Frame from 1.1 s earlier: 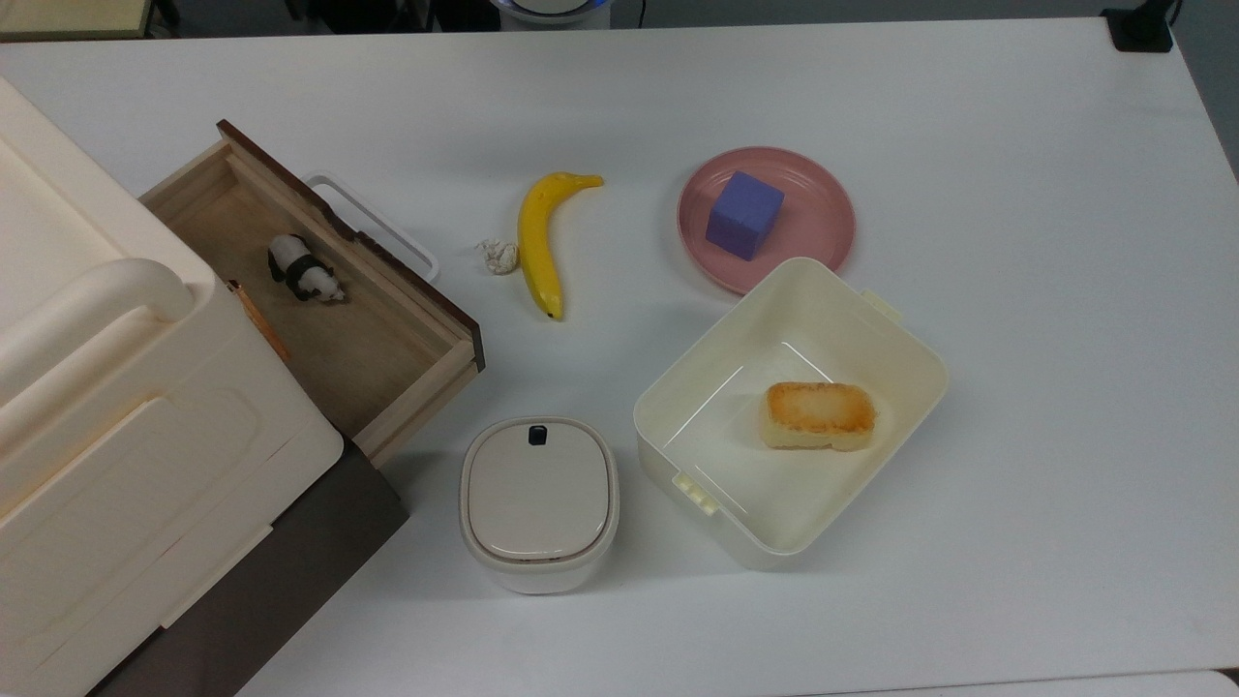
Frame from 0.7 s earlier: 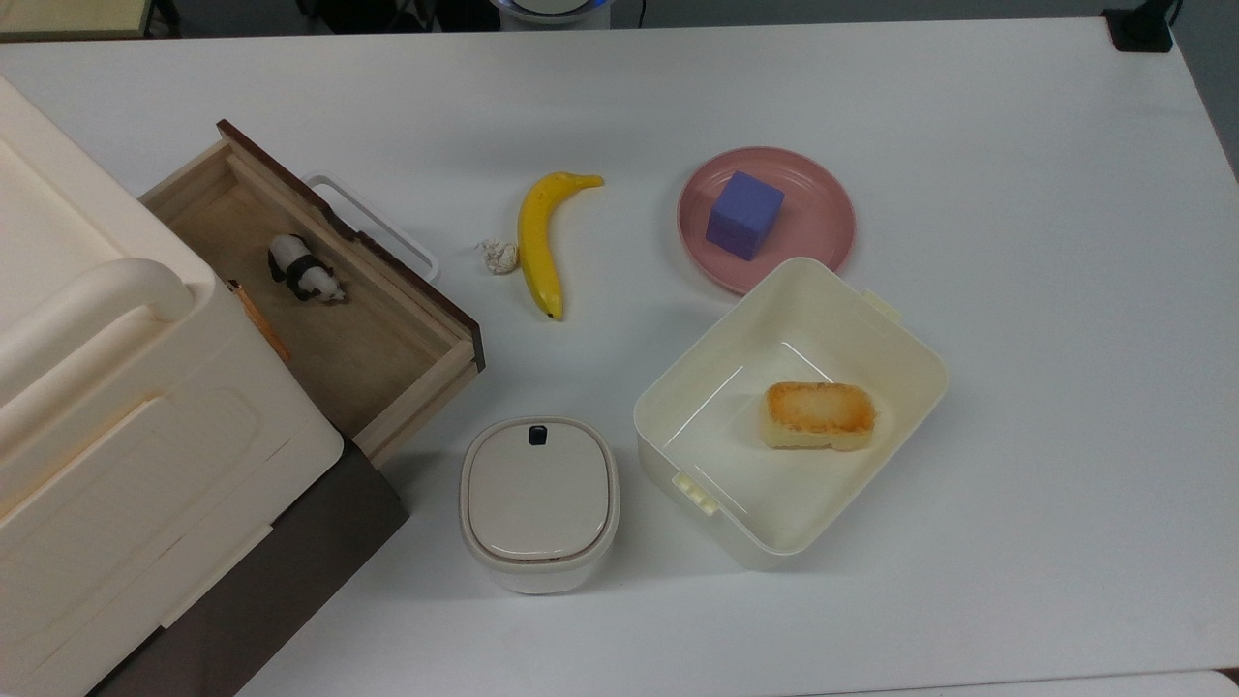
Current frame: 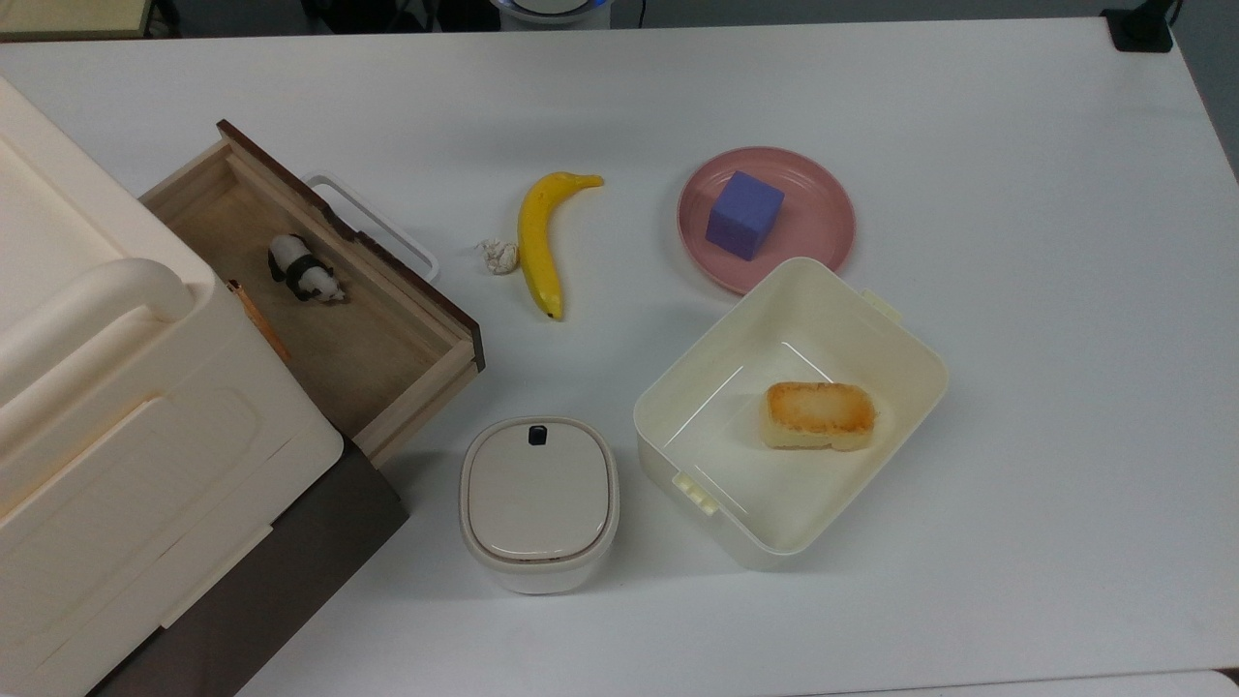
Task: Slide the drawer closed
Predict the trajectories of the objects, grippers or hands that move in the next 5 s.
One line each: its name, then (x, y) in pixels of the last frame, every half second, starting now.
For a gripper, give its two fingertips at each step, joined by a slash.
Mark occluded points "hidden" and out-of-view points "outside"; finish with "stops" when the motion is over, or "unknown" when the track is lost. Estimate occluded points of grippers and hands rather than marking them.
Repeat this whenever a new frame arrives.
wooden drawer with white handle: (287, 310) (287, 310) (287, 310) (287, 310) (286, 311) (271, 322) (238, 346) (212, 365) (205, 370) (181, 392) (165, 412)
toy panda: (304, 269) (304, 269) (304, 269) (304, 269) (303, 271) (289, 283) (256, 308) hidden hidden hidden hidden
gripper: outside/(431, 9) (419, 18)/(421, 18) (444, 69)/(445, 69) (437, 144)/(437, 144) (435, 229)/(435, 230) (406, 248)/(406, 248) (364, 267)/(364, 268) (325, 280)/(326, 280) (316, 280)/(316, 280) (290, 302)/(290, 302) (270, 325)/(270, 325)

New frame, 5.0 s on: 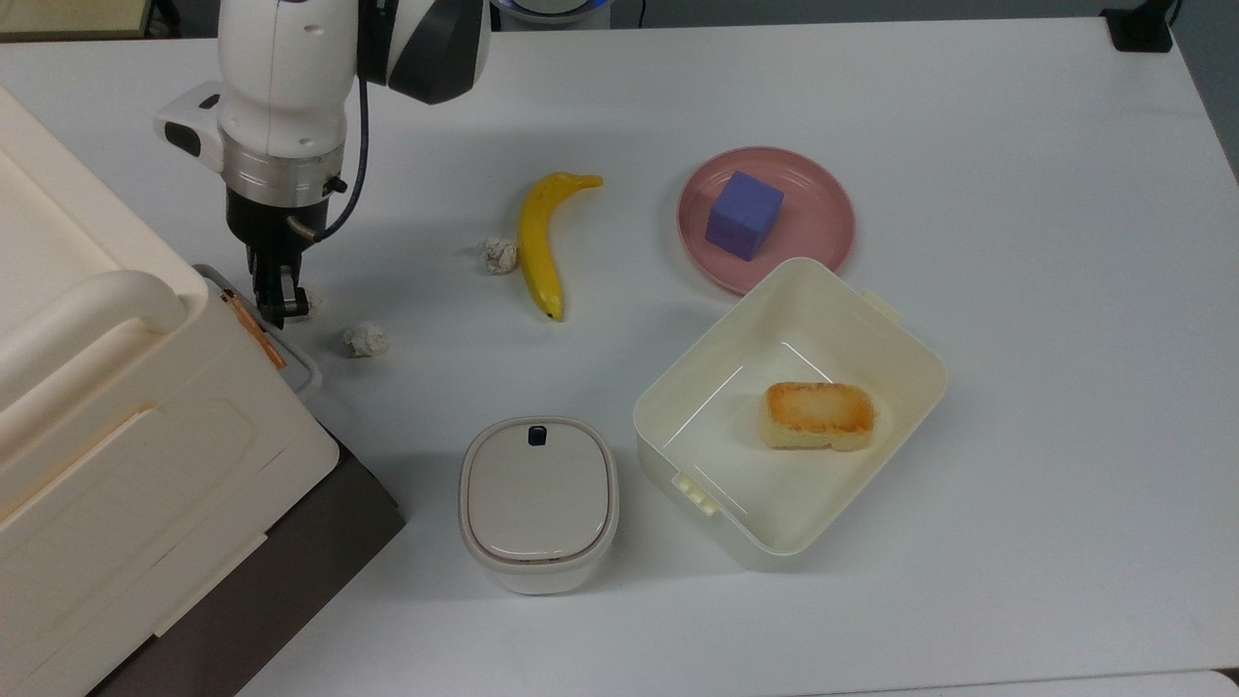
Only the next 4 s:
gripper: (270, 324)/(270, 325) (269, 325)/(269, 325) (270, 272)/(270, 272) (329, 203)/(329, 203) (385, 107)/(386, 107) (360, 47)/(361, 47) (376, 48)/(376, 48) (347, 40)/(398, 52) (314, 21)/(423, 39)

